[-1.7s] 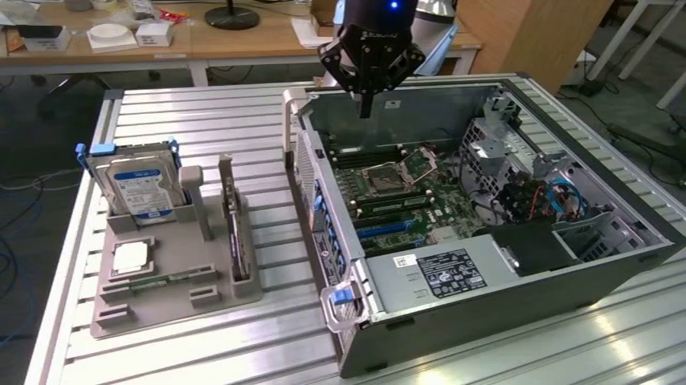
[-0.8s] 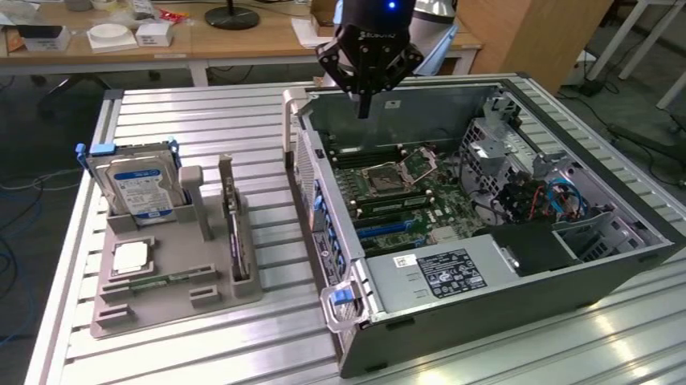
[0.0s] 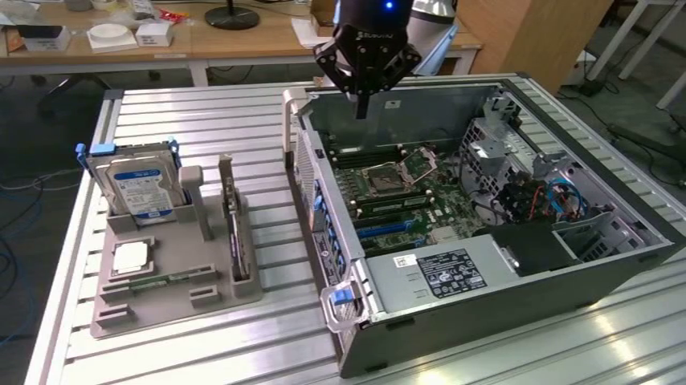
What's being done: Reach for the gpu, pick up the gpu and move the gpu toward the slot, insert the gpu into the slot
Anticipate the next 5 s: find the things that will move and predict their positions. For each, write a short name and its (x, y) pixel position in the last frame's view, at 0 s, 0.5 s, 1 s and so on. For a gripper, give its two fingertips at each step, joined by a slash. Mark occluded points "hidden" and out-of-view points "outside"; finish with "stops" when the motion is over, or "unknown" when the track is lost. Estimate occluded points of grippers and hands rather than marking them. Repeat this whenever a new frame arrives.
gripper: (358, 118)/(357, 118) (356, 118)/(356, 118) (353, 118)/(353, 118) (351, 119)/(351, 119) (349, 119)/(349, 119) (347, 119)/(347, 119) (345, 119)/(345, 119) (343, 120)/(342, 120) (340, 120)/(340, 120) stops

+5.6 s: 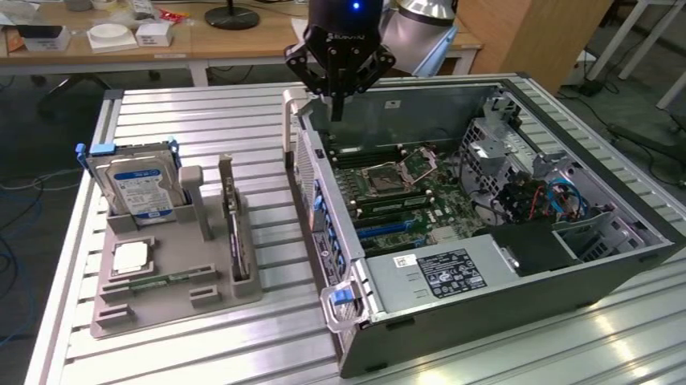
gripper: (334, 121)/(334, 121) (331, 121)/(331, 121) (329, 121)/(329, 121) (327, 122)/(327, 122) (325, 122)/(325, 122) (323, 122)/(323, 122) (321, 122)/(321, 122) (319, 123)/(319, 123) (317, 123)/(317, 123) stops

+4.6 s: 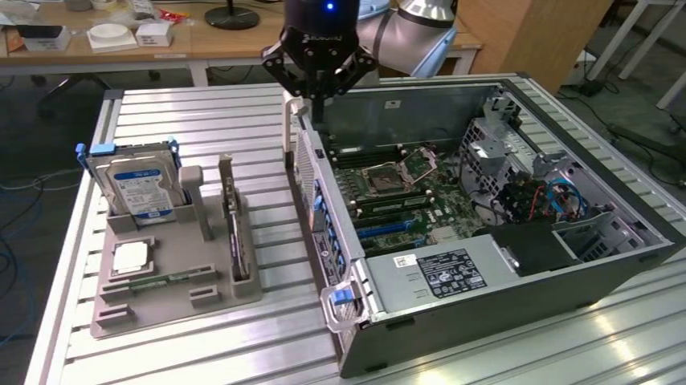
gripper: (315, 123)/(315, 123) (313, 123)/(312, 123) (310, 124)/(310, 124) (307, 124)/(307, 124) (305, 124)/(305, 124) (302, 125)/(302, 125) (300, 125)/(300, 125) (298, 125)/(298, 125) (295, 126)/(295, 126) stops

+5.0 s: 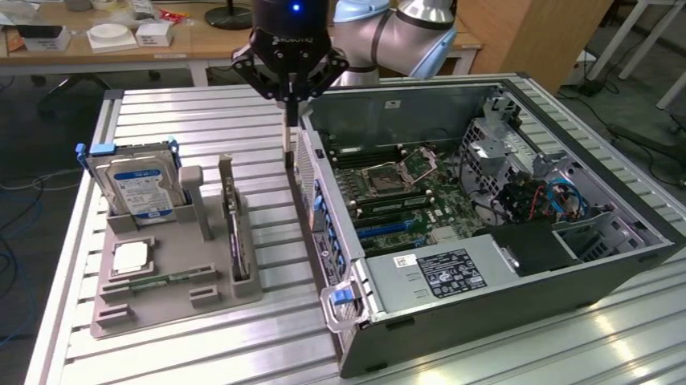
gripper: (290, 126)/(290, 126) (288, 127)/(288, 127) (286, 127)/(286, 127) (283, 127)/(283, 127) (281, 128)/(281, 128) (278, 128)/(278, 128) (276, 128)/(276, 128) (273, 129)/(273, 129) (271, 129)/(271, 129) stops

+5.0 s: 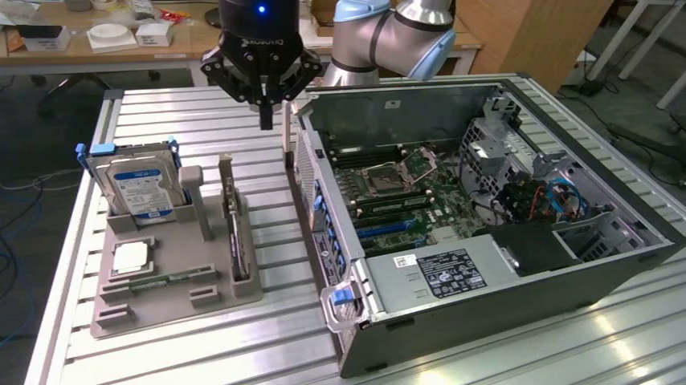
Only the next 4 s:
gripper: (266, 130)/(266, 130) (264, 130)/(264, 130) (262, 130)/(262, 130) (259, 131)/(259, 131) (257, 131)/(257, 131) (255, 131)/(255, 131) (252, 131)/(252, 131) stops

